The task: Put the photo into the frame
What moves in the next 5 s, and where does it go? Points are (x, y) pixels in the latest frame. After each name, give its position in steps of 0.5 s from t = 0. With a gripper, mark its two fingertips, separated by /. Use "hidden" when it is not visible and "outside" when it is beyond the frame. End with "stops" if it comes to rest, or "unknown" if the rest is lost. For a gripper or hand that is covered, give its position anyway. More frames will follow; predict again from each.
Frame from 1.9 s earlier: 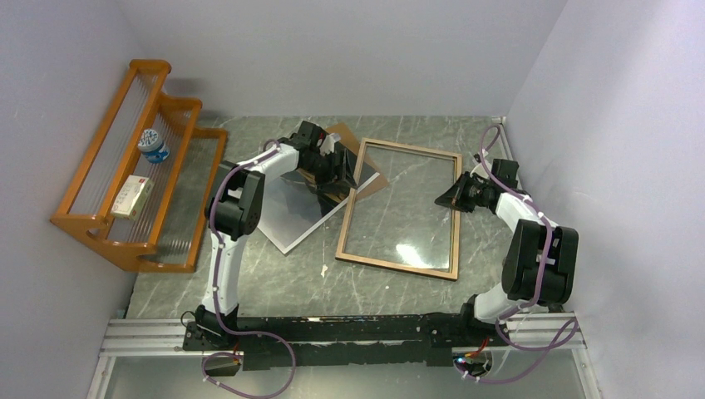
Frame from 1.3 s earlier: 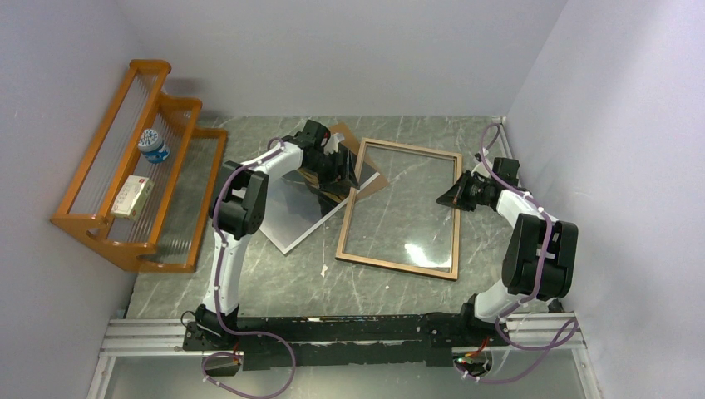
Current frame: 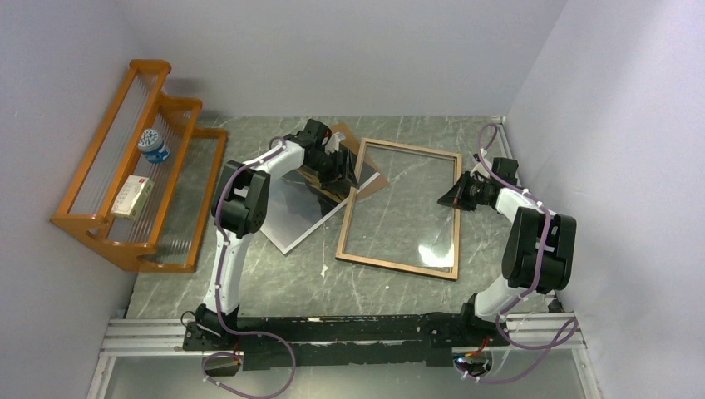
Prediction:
wooden picture frame: (404, 207) (401, 207) (399, 206) (397, 206) (388, 206) stops
clear glass pane: (403, 206) (400, 205) (397, 204) (394, 199) (375, 180) (363, 182) (364, 189) (374, 196) (380, 199) stops
robot's left gripper: (343, 193)/(359, 188) (344, 193)/(358, 188) (345, 192)/(354, 190) (345, 191)/(348, 190) (320, 183)/(334, 180) (292, 170)/(312, 162) (305, 175)/(321, 167) (316, 187)/(332, 179) (323, 188)/(338, 181) (330, 190)/(343, 185) (333, 190)/(343, 186)
robot's right gripper: (440, 201)/(440, 201) (440, 200)/(440, 200) (433, 198)/(436, 201) (431, 191)/(431, 191) (421, 162)/(421, 162) (399, 159)/(399, 159) (412, 188)/(412, 188) (417, 195)/(417, 195) (420, 200)/(420, 200) (422, 209)/(422, 209) (421, 207)/(421, 207)

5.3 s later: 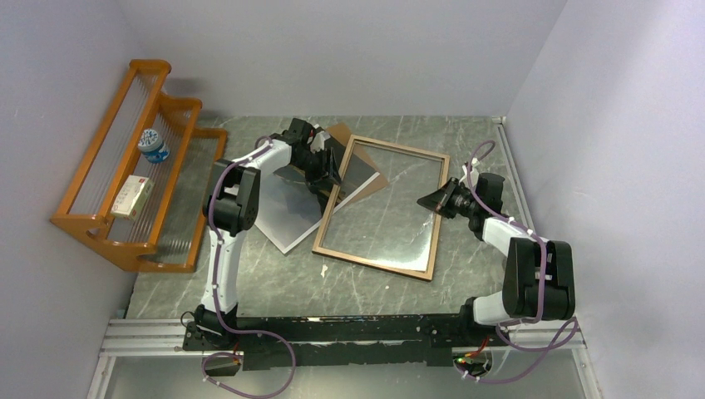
robot's right gripper: (419, 201)/(419, 201) (418, 199)/(418, 199) (418, 203)/(418, 203) (417, 205)/(417, 205) (417, 200)/(418, 200) (417, 199)/(418, 200) (410, 193)/(422, 203) (417, 194)/(435, 211) (428, 202)/(449, 220) (422, 200)/(441, 218) (437, 191)/(454, 211)

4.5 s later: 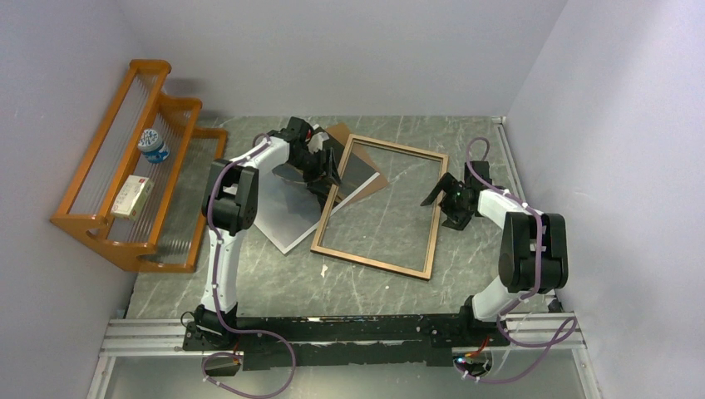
wooden picture frame: (384, 205) (393, 207) (402, 208) stops
clear glass pane: (384, 205) (393, 207) (402, 208) stops
robot's left gripper: (330, 192)/(343, 187) (337, 195)/(350, 189) (345, 200)/(361, 195) (300, 184)/(321, 179) (259, 211)/(277, 204) (264, 207)/(275, 203) (265, 212)/(275, 208) stops
robot's right gripper: (423, 204)/(443, 223) (430, 194)/(448, 213) (449, 194)/(467, 215) (422, 178)/(438, 197) (324, 205)/(339, 221) (305, 225)/(316, 236) (297, 220)/(306, 230) (294, 214)/(306, 228) (297, 215)/(307, 226) (297, 212)/(305, 222) (297, 220)/(298, 223)

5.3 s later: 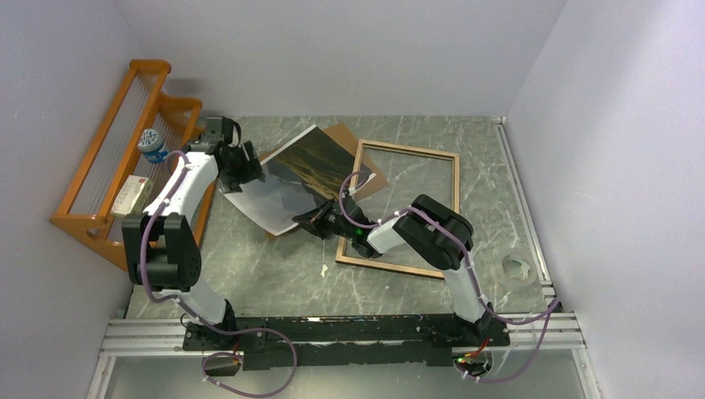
landscape photo with white back: (297, 181) (271, 169) (262, 150) (281, 150) (303, 149) (325, 149) (313, 142) (301, 135) (290, 129) (282, 122) (283, 119)
robot's left gripper: (241, 190)/(263, 180) (207, 149)/(236, 134) (181, 129)/(215, 111) (227, 172)/(252, 152) (261, 181)/(275, 158) (270, 171)/(275, 159) (272, 149)/(272, 149) (263, 115)/(263, 115) (263, 103)/(263, 103) (260, 96)/(260, 96) (261, 98)/(261, 98)
robot's right gripper: (293, 219)/(293, 219) (272, 187)/(272, 187) (274, 169)/(274, 169) (322, 168)/(322, 168) (327, 168)/(327, 168) (325, 165)/(325, 165) (324, 159)/(326, 178) (337, 153)/(356, 149) (322, 197)/(343, 170) (305, 195)/(324, 168) (295, 185)/(308, 170)

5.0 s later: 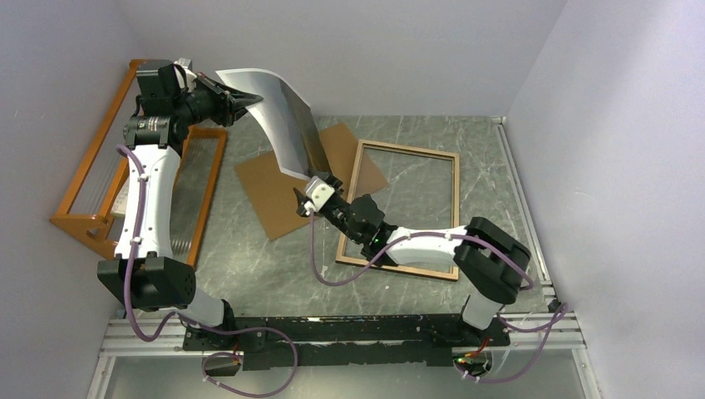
landscape photo with white back: (283, 119) (283, 122) (291, 121) (306, 115) (322, 113) (343, 112) (370, 153) (397, 194) (397, 204) (399, 209) (401, 211)
robot's left gripper: (261, 98)/(261, 98) (262, 103)/(262, 103) (261, 107)/(261, 102) (241, 100)/(253, 74) (216, 92)/(240, 77) (237, 117)/(259, 101) (246, 138)/(266, 123) (252, 152)/(271, 135) (256, 157)/(276, 141) (256, 159)/(276, 143) (250, 167)/(272, 152)
robot's right gripper: (294, 187)/(308, 169) (300, 169)/(312, 157) (312, 156)/(312, 156) (322, 148)/(322, 148) (353, 127)/(353, 127) (377, 119)/(378, 119) (418, 173)/(418, 173) (426, 188)/(426, 188) (425, 196)/(425, 196) (424, 189)/(440, 195) (443, 177)/(466, 185)

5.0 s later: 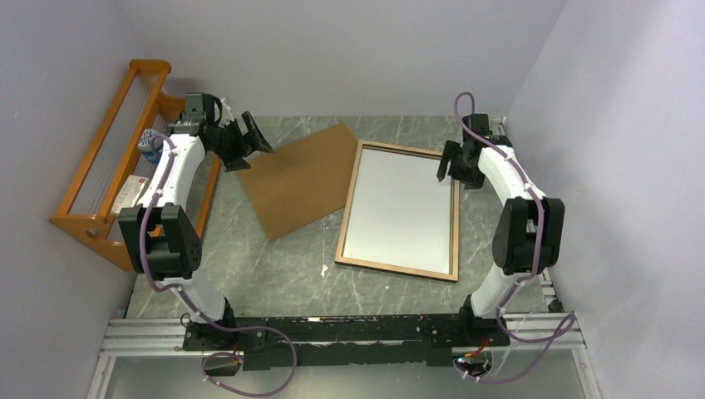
wooden picture frame: (403, 208) (403, 208) (403, 208) (403, 208) (403, 208) (400, 201) (395, 186) (396, 184) (399, 183) (408, 181) (419, 180)
landscape photo with white back: (401, 211) (401, 211) (401, 211) (401, 211) (401, 211) (399, 202) (395, 187) (396, 185) (399, 184) (408, 182) (419, 181)
brown backing board: (308, 179) (308, 179) (308, 179) (308, 179) (308, 179) (299, 188) (290, 198) stops
robot's left gripper: (251, 166)/(273, 151) (244, 184)/(267, 170) (253, 186)/(273, 173) (252, 150)/(274, 145) (251, 156)/(271, 154) (243, 171)/(264, 169) (229, 203)/(251, 198) (229, 198)/(254, 192) (237, 192)/(262, 186) (243, 181)/(267, 175) (245, 180)/(269, 174)
robot's right gripper: (441, 180)/(464, 187) (387, 164)/(408, 168) (316, 189)/(332, 193) (313, 194)/(330, 206) (316, 200)/(331, 213) (316, 202)/(334, 216) (318, 205)/(336, 216) (320, 194)/(340, 199) (309, 176)/(328, 178) (329, 168)/(349, 170) (339, 169)/(361, 171)

